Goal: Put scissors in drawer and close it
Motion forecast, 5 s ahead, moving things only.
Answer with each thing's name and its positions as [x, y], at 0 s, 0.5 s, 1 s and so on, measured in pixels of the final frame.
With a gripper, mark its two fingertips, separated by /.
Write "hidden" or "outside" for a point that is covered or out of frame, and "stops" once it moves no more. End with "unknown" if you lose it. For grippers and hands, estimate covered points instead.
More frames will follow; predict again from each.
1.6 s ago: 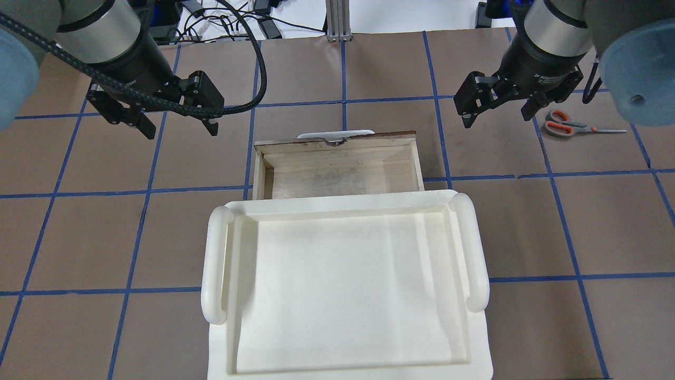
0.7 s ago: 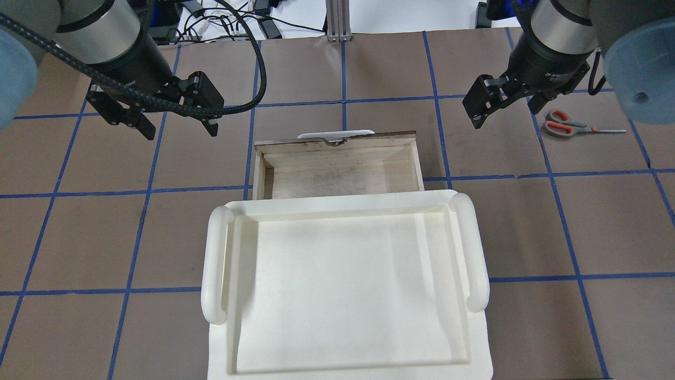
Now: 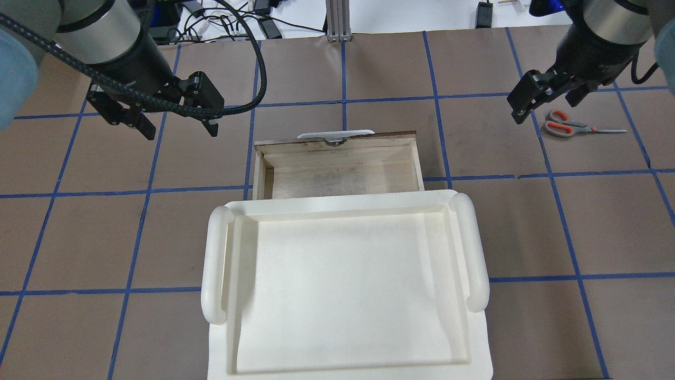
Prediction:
robot's right gripper: [519, 117]/[569, 102] [518, 120]/[567, 105] [524, 110]/[574, 94] [555, 107]/[602, 90] [580, 105]/[614, 79] [604, 117]/[625, 88] [600, 130]/[604, 99] [595, 132]/[590, 102] [588, 135]/[580, 106] [584, 140]/[577, 112] [585, 143]/[577, 116]

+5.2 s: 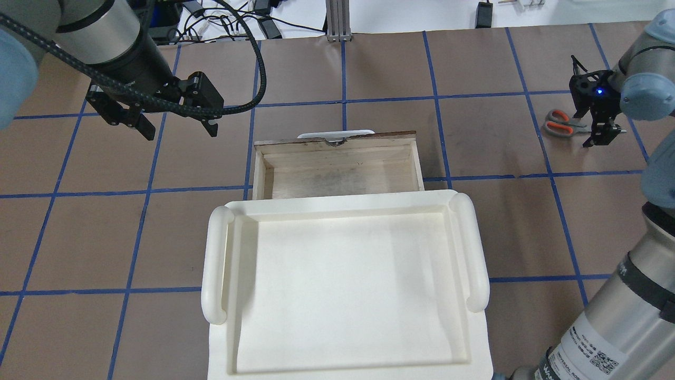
orange-and-grey scissors: [581, 126] [582, 126] [587, 126] [593, 121] [580, 107] [517, 99] [424, 122] [368, 155] [351, 172] [344, 180] [338, 187]
robot's right gripper: [587, 144]/[579, 117] [586, 143]/[579, 120] [587, 139]/[583, 128] [598, 124]/[593, 112] [572, 109]/[567, 96] [507, 107]/[502, 93] [422, 133]/[419, 118] [372, 168]/[369, 153] [352, 188]/[351, 173] [340, 195]/[339, 180] [337, 194]/[338, 165]

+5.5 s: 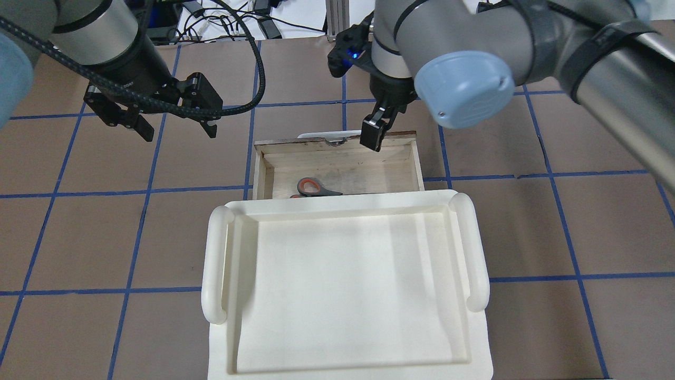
robot's left gripper: [153, 136]/[211, 132] [154, 136]/[211, 132] [153, 137]/[211, 133] [152, 141]/[210, 137] [153, 141]/[211, 137] [169, 120]/[223, 111] [227, 89]/[275, 84] [273, 77]/[315, 73] [294, 92]/[332, 89] [309, 127]/[347, 122] [307, 145]/[346, 141]
robot's right gripper: [373, 149]/[397, 114] [424, 111]/[467, 90] [436, 99]/[487, 84] [449, 101]/[503, 86] [452, 100]/[509, 95] [451, 98]/[509, 94] [445, 96]/[504, 94] [446, 98]/[504, 96] [457, 98]/[516, 97] [463, 99]/[522, 99] [463, 99]/[522, 99]

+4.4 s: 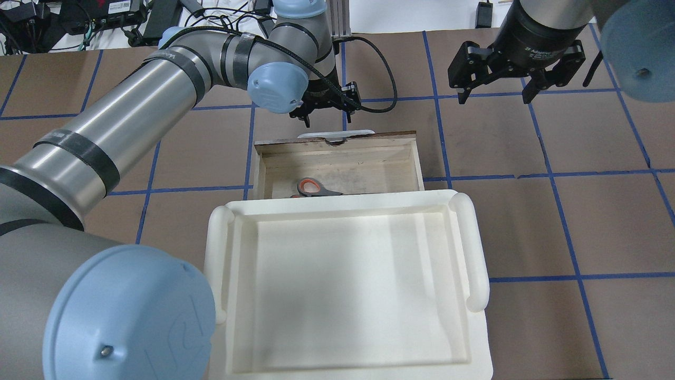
wooden drawer with white handle: [337, 171] [337, 179] [337, 196] [338, 213] [339, 228] hidden hidden hidden hidden hidden hidden
robot's left gripper: [308, 121]/[346, 117] [308, 142]/[347, 138] [302, 163]/[342, 158] [298, 185]/[339, 180] [299, 203]/[341, 198] [303, 221]/[347, 218] [302, 202]/[345, 199] [267, 134]/[316, 132] [217, 122]/[270, 117] [181, 125]/[235, 117] [171, 123]/[225, 113]

